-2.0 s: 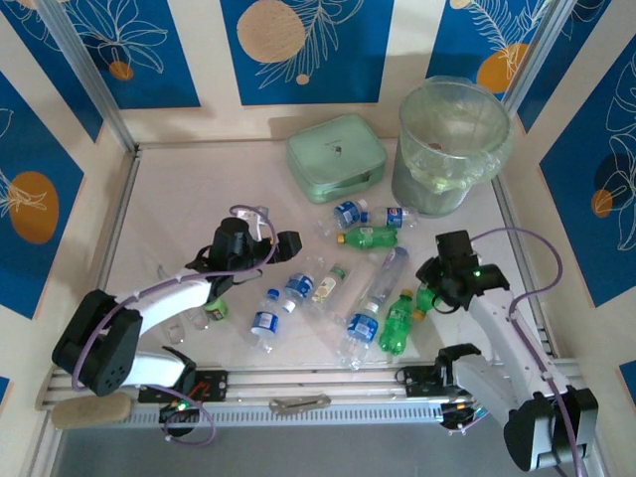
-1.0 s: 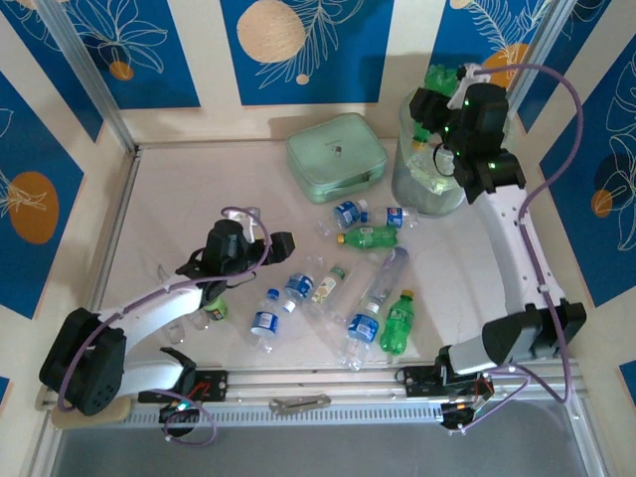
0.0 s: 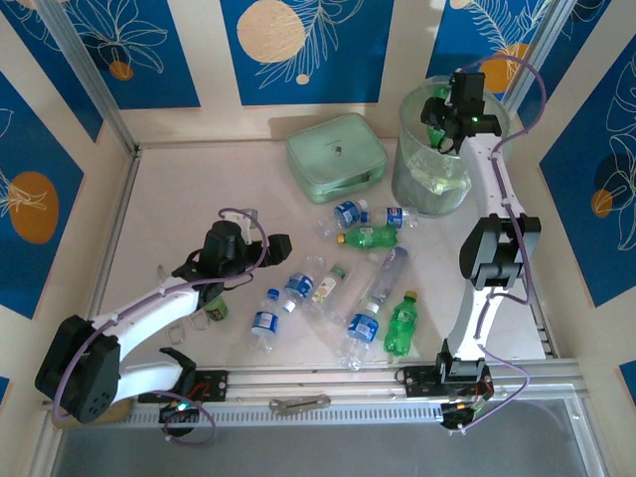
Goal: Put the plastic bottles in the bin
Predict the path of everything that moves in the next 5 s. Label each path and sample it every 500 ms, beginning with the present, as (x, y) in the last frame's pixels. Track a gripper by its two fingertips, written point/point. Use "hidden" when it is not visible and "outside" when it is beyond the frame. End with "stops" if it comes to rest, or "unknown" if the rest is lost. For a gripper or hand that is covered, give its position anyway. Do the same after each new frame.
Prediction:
water bottle with blue cap: (265, 321) (265, 321) (265, 321) (265, 321) (265, 321) (268, 321) (276, 292) (285, 256) (299, 235) (314, 223) (330, 212)
robot's left gripper: (259, 242)/(287, 239) (258, 243)/(286, 240) (249, 248)/(279, 246) (245, 288)/(278, 292) (243, 319)/(277, 327) (247, 330)/(275, 339) (251, 321)/(271, 329) (270, 269)/(291, 274) (296, 229)/(313, 231) (315, 228)/(329, 232) (307, 226)/(330, 229)
robot's right gripper: (433, 111)/(452, 116) (427, 91)/(463, 102) (374, 128)/(409, 133) (343, 194)/(374, 200) (340, 190)/(369, 199) (342, 189)/(370, 199) (347, 191)/(375, 203) (334, 190)/(357, 199) (306, 205)/(323, 209) (301, 208)/(314, 210) (307, 205)/(318, 207)

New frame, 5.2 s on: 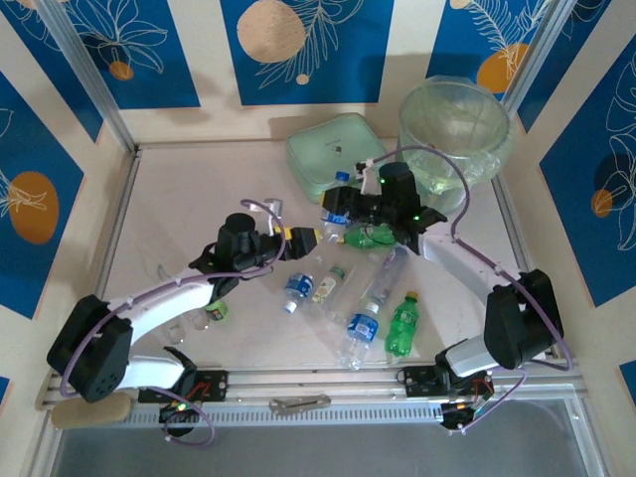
water bottle with blue cap: (336, 208) (398, 153) (452, 110) (441, 126) hidden hidden hidden hidden hidden hidden hidden
green soda bottle with yellow cap: (403, 326) (403, 326) (403, 326) (403, 326) (403, 326) (403, 326) (403, 326) (404, 326) (402, 326) (400, 316) (401, 267)
robot's left gripper: (293, 230)/(316, 231) (268, 241)/(296, 239) (276, 252)/(303, 250) (278, 248)/(305, 247) (278, 249)/(305, 248) (279, 245)/(306, 244) (279, 243)/(306, 241) (277, 241)/(304, 239) (277, 241)/(304, 238) (276, 243)/(303, 240) (271, 240)/(299, 238)
robot's right gripper: (323, 198)/(336, 201) (390, 122)/(406, 127) (447, 92)/(467, 101) (436, 107)/(458, 117) (437, 88)/(470, 101) (395, 185)/(427, 195) (387, 276)/(419, 293) (395, 312)/(425, 328) (392, 311)/(418, 326) (393, 312)/(413, 323) (405, 265)/(423, 276)

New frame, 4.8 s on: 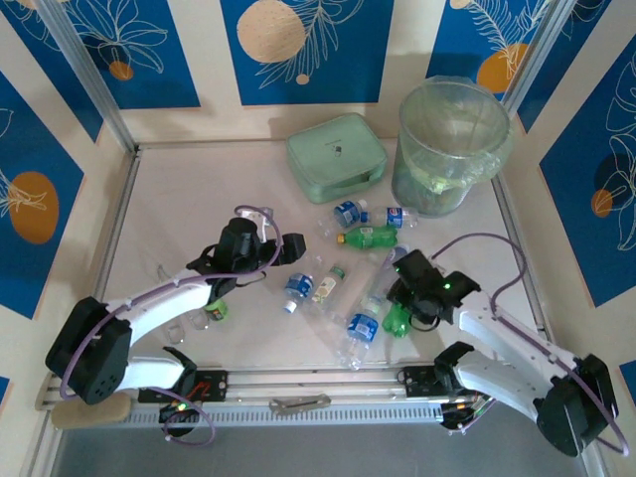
green soda bottle with yellow cap: (403, 304) (398, 212) (418, 132) (436, 109) (441, 120) (447, 131) stops
robot's left gripper: (273, 242)/(301, 239) (255, 241)/(284, 236) (237, 237)/(266, 229) (237, 242)/(266, 234) (239, 243)/(268, 236) (247, 243)/(274, 236) (253, 238)/(279, 232) (259, 241)/(284, 236) stops
robot's right gripper: (399, 296)/(418, 307) (394, 209)/(412, 218) (406, 114)/(425, 120) (454, 96)/(471, 106) (450, 107)/(467, 120) (441, 87)/(471, 107) (380, 151)/(414, 159) (369, 260)/(403, 269) (383, 271)/(411, 286) (378, 270)/(402, 284) (383, 275)/(401, 286)

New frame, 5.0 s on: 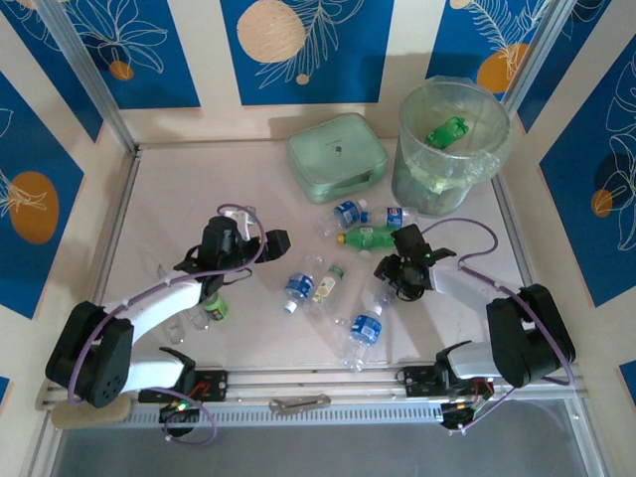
tall bluish clear bottle: (391, 275) (392, 273) (414, 210) (436, 122) (451, 80) (444, 101) (433, 130) hidden hidden hidden hidden
robot's right gripper: (383, 275)/(401, 286) (387, 272)/(401, 281) (402, 211)/(415, 220) (423, 127)/(440, 133) (442, 79)/(458, 86) (434, 102)/(451, 111) (430, 97)/(455, 111) (408, 124)/(437, 133) (363, 213)/(389, 222) (358, 264)/(384, 276) (351, 272)/(375, 286)

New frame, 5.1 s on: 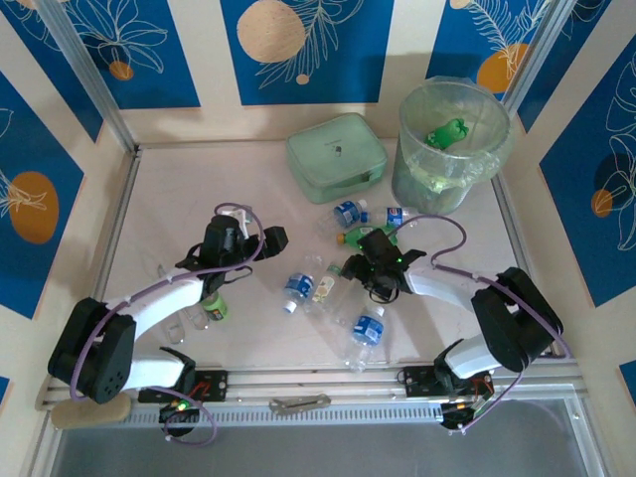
clear unlabelled bottle: (353, 288) (356, 290) (360, 267) (377, 197) (420, 115) (456, 105) (456, 112) (447, 124) (438, 135) stops
robot's left gripper: (258, 242)/(284, 234) (258, 241)/(284, 234) (258, 240)/(284, 233) (258, 241)/(284, 233) (263, 243)/(289, 237) (280, 245)/(303, 244) (295, 243)/(315, 250) (295, 241)/(315, 249) (290, 237)/(312, 245) (280, 238)/(305, 244) (274, 242)/(299, 246)
robot's right gripper: (350, 273)/(374, 286) (352, 272)/(369, 282) (357, 250)/(372, 261) (367, 177)/(382, 185) (422, 88)/(440, 95) (464, 80)/(481, 91) (467, 90)/(480, 105) (459, 93)/(474, 112) (456, 87)/(475, 108) (392, 158)/(420, 168) (368, 276)/(399, 285)

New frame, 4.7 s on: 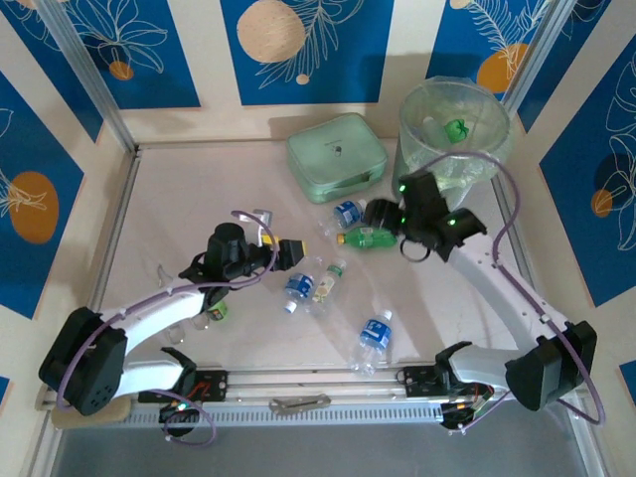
blue-label water bottle with white cap: (372, 342) (372, 342) (372, 342) (369, 341) (367, 316) (373, 234) (405, 142) (448, 102) (446, 113) (433, 109) (428, 108)
robot's right gripper: (373, 213)/(402, 222) (367, 302)/(401, 311) (360, 328)/(393, 341) (362, 329)/(383, 340) (361, 325)/(381, 335) (365, 234)/(383, 245) (388, 108)/(408, 115) (451, 86)/(467, 100) (454, 101)/(469, 119) (455, 82)/(476, 105) (416, 112)/(444, 125)

